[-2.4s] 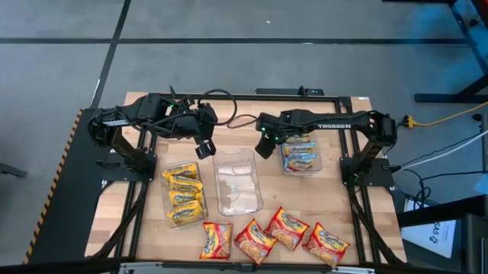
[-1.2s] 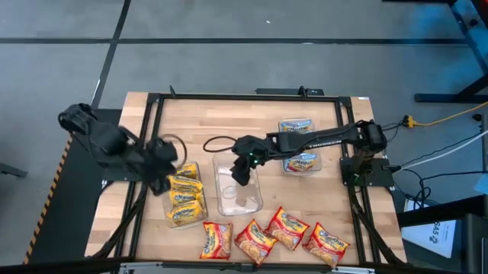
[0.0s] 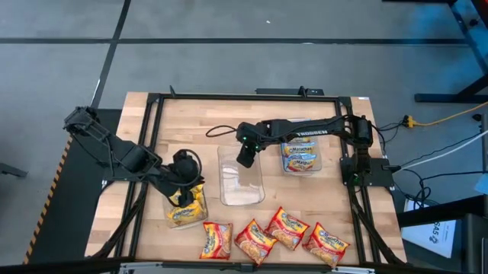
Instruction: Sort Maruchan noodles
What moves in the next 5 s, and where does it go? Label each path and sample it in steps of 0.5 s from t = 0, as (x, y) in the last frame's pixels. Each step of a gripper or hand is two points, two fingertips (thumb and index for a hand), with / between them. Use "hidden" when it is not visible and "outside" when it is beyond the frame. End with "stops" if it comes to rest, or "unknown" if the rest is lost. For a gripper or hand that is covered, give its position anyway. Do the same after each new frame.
robot's left gripper: (205, 180)/(205, 182) (172, 181)/(173, 183) (179, 175)/(180, 178) (185, 179)/(186, 182) (196, 176)/(197, 178) (198, 173)/(199, 176) (206, 170)/(206, 172) (201, 166)/(202, 168) (191, 185)/(192, 188) (177, 190)/(177, 193) (187, 194)/(187, 197)
robot's right gripper: (242, 152)/(246, 146) (230, 168)/(232, 164) (232, 193)/(233, 187) (264, 185)/(266, 177) (285, 157)/(288, 149) (295, 142)/(299, 135) (297, 139)/(301, 131) (297, 137)/(301, 128) (306, 165)/(308, 157) (331, 174)/(331, 166) (345, 188)/(346, 182)

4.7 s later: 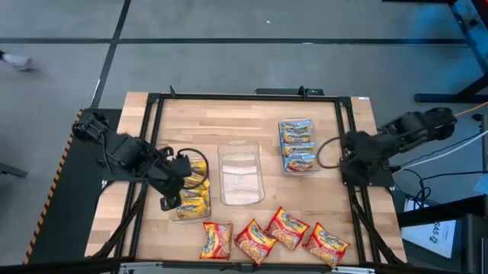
red noodle packet: (326, 245) (326, 245) (326, 245) (326, 245) (327, 245) (327, 245) (310, 214) (285, 176) (253, 151) (245, 145) (250, 150)
human hand: outside (46, 2)/(41, 5) (65, 18)/(60, 22) outside outside (398, 66)/(390, 70) outside outside (451, 119)/(448, 126) outside outside
robot's left gripper: (181, 184)/(182, 187) (192, 201)/(192, 204) (198, 198)/(199, 200) (198, 197)/(198, 200) (198, 197)/(198, 200) (198, 196)/(199, 199) (199, 195)/(199, 198) (198, 194)/(198, 197) (190, 197)/(191, 200) stops
robot's right gripper: (340, 171)/(342, 164) (340, 203)/(341, 197) (326, 222)/(326, 216) (320, 234)/(320, 228) (320, 233)/(321, 229) (320, 233)/(320, 233) (322, 215)/(322, 215) (290, 167)/(290, 167) (250, 150)/(250, 150) (244, 139)/(244, 139) (250, 142)/(250, 142)

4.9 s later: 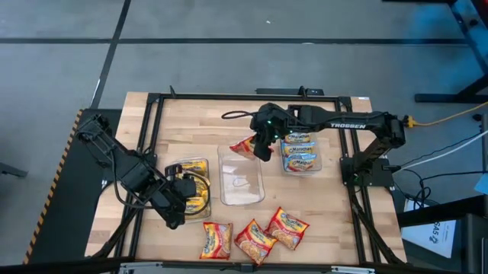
red noodle packet: (250, 148) (249, 155) (239, 155) stops
robot's right gripper: (250, 142)/(250, 142) (246, 146)/(246, 146) (236, 149)/(237, 145) (252, 182)/(252, 179) (290, 200)/(292, 194) (322, 207)/(326, 203) (309, 221)/(314, 220) (301, 226)/(305, 225) (300, 228)/(304, 228) (302, 230)/(306, 229) (300, 233)/(304, 232)

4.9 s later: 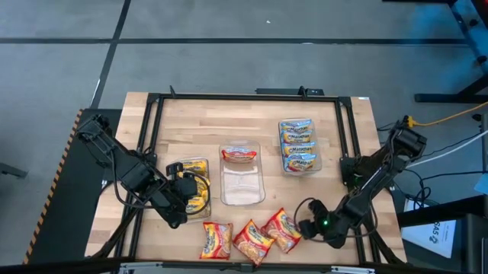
red noodle packet: (283, 231) (278, 230) (275, 225) (279, 197) (284, 170) (261, 172) (241, 173) (230, 169) (230, 168) (236, 162) (240, 160)
robot's right gripper: (301, 232)/(305, 231) (298, 233)/(300, 232) (294, 226)/(294, 226) (297, 200)/(297, 200) (286, 169)/(286, 169) (263, 167)/(263, 167) (251, 166)/(251, 166) (238, 165)/(238, 165) (237, 162)/(237, 162) (237, 159)/(237, 159) (246, 156)/(246, 156)

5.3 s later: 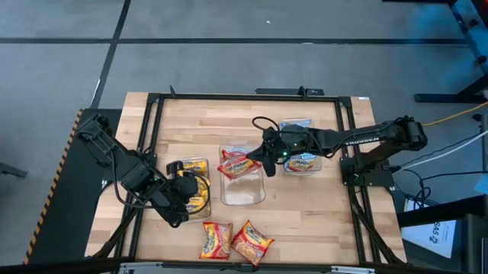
red noodle packet: (252, 243) (252, 243) (252, 243) (252, 243) (252, 243) (252, 243) (252, 243) (251, 243) (253, 241) (258, 234) (243, 199)
robot's right gripper: (246, 156)/(246, 156) (241, 159)/(241, 159) (243, 159)/(243, 159) (249, 160)/(249, 160) (252, 158)/(252, 157) (247, 164)/(249, 160) (267, 215)/(269, 211) (265, 246)/(267, 242) (265, 244)/(266, 242) (261, 241)/(261, 241) (249, 190)/(249, 190)

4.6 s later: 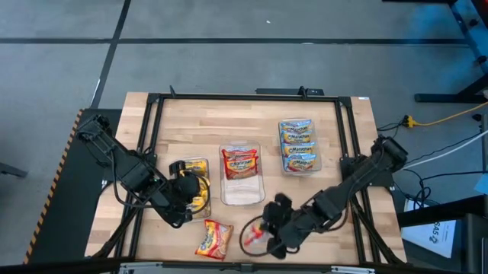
red noodle packet: (259, 233) (239, 191) (240, 184) (242, 178) (243, 178) (245, 182) stops
robot's left gripper: (199, 192)/(199, 195) (199, 192)/(199, 195) (199, 192)/(199, 195) (199, 192)/(199, 195) (199, 192)/(200, 195) (197, 195)/(198, 198) (206, 261)/(206, 264) (198, 246)/(199, 248) (197, 247)/(199, 249) stops
robot's right gripper: (260, 231)/(260, 231) (247, 182)/(247, 182) (244, 165)/(244, 165) (251, 164)/(251, 164) (252, 167)/(255, 160) (271, 230)/(273, 220) (270, 247)/(276, 238) (275, 245)/(281, 237) stops

